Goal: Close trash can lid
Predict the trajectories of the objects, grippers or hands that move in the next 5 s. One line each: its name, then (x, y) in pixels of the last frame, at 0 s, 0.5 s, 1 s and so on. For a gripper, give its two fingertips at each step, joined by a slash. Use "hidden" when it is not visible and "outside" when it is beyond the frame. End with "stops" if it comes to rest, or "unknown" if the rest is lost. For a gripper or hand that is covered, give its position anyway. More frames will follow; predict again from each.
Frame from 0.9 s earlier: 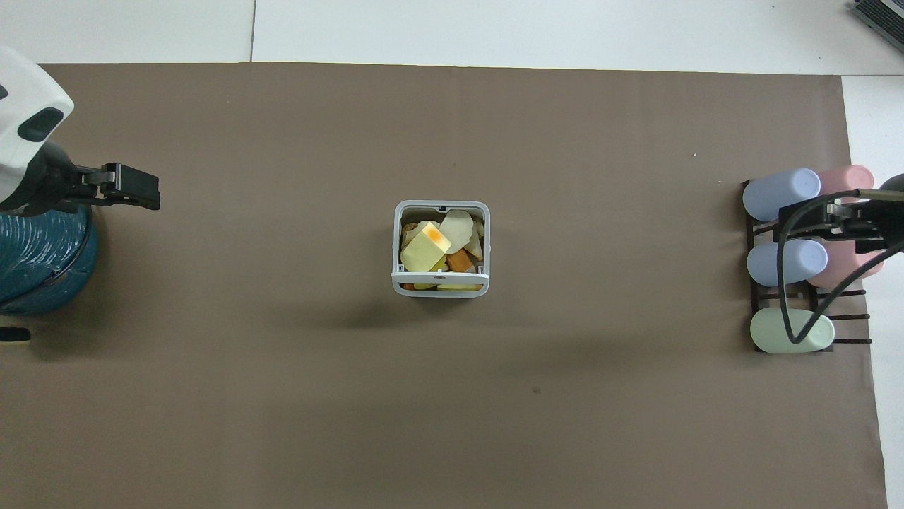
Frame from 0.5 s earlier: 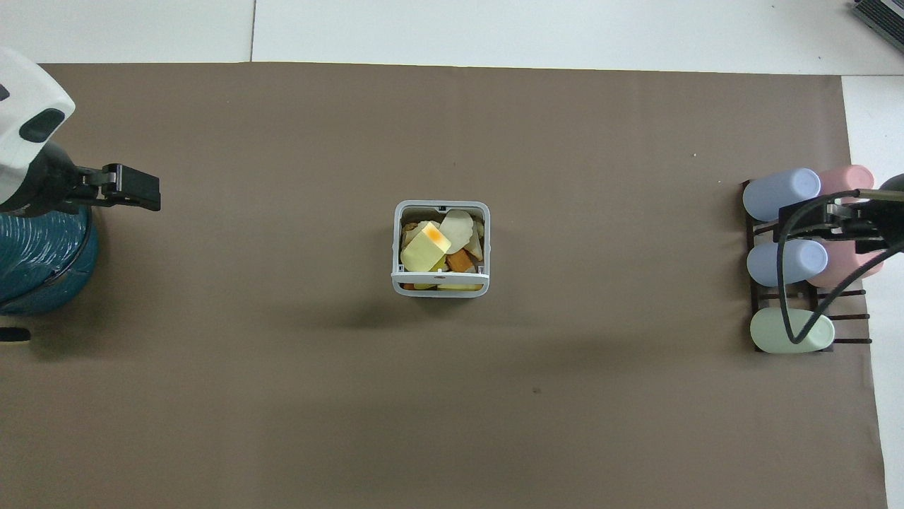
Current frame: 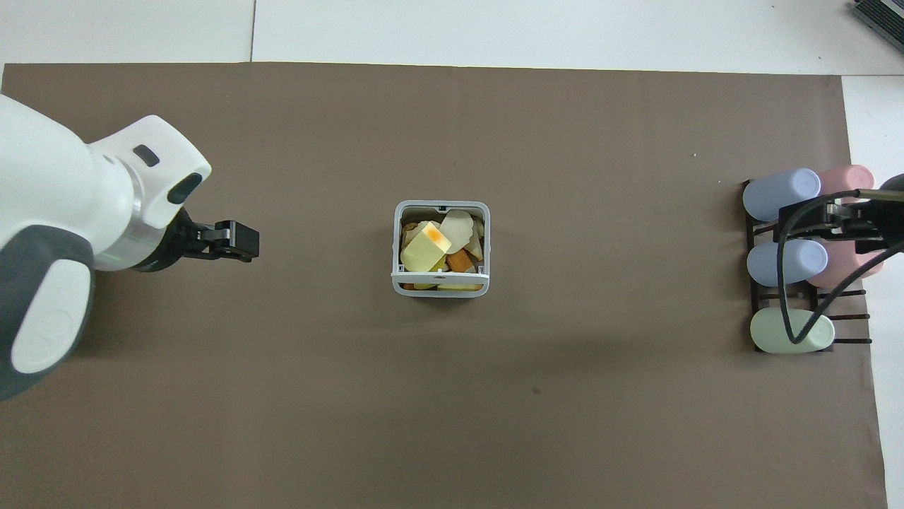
white trash can lid: (441, 280) (441, 280) (441, 280) (441, 280) (441, 270) (441, 259) (441, 252) stops
robot's left gripper: (240, 248)/(166, 251) (329, 309)/(300, 314) (385, 320)/(375, 323) (430, 299)/(421, 302) (422, 263)/(420, 264) (430, 240)/(428, 241) (434, 227)/(432, 227) (437, 221)/(436, 221) stops

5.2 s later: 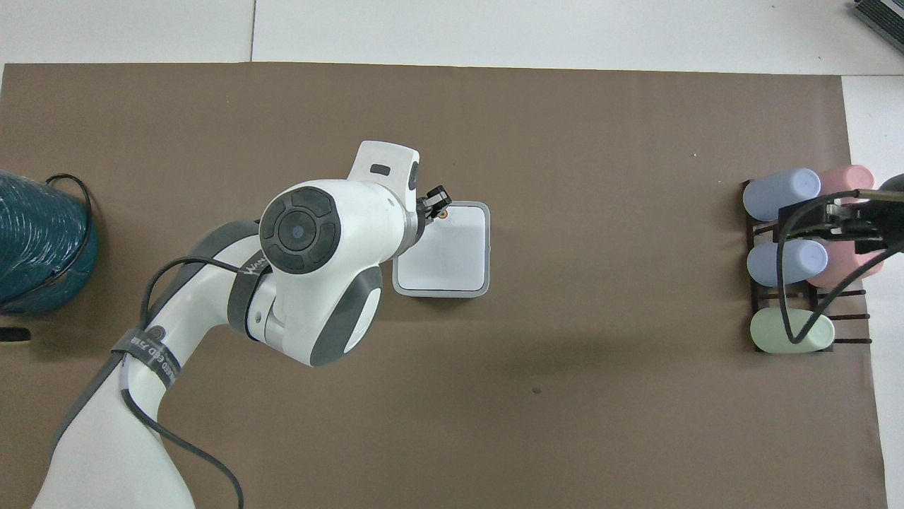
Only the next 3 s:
robot's left gripper: (427, 211)/(426, 212) (325, 220)/(322, 221) (179, 253)/(170, 255) (142, 265)/(97, 271) (115, 256)/(36, 264) (84, 257)/(4, 263) (86, 255)/(5, 260)

